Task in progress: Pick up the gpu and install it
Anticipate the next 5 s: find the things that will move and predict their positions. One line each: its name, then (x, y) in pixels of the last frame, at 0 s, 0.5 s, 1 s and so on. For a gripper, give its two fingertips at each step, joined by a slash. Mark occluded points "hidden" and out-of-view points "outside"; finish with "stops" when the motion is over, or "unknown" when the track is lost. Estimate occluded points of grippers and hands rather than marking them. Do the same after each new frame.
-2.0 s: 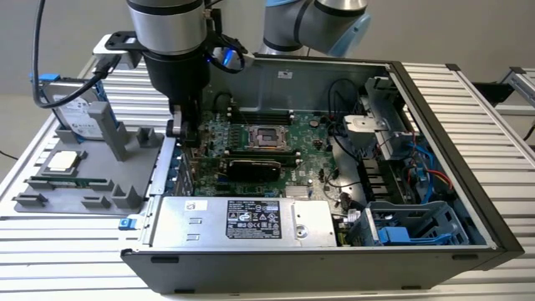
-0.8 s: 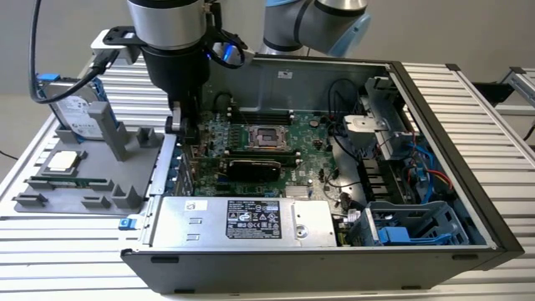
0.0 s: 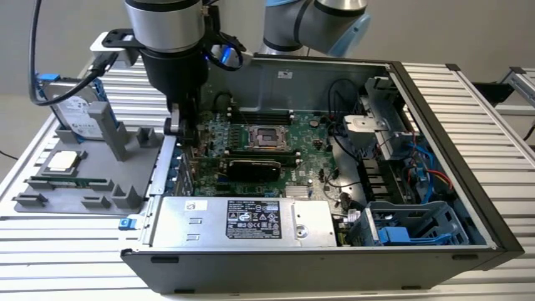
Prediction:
gripper: (192, 144)/(192, 144) (192, 146)/(192, 146) (195, 145)/(195, 145) (201, 144)/(201, 144) (206, 144)/(206, 144) (212, 144)/(212, 144) (218, 144)/(218, 144) (225, 144)/(225, 144) (231, 144)/(231, 144) (237, 144)/(237, 144) (242, 144)/(242, 144)

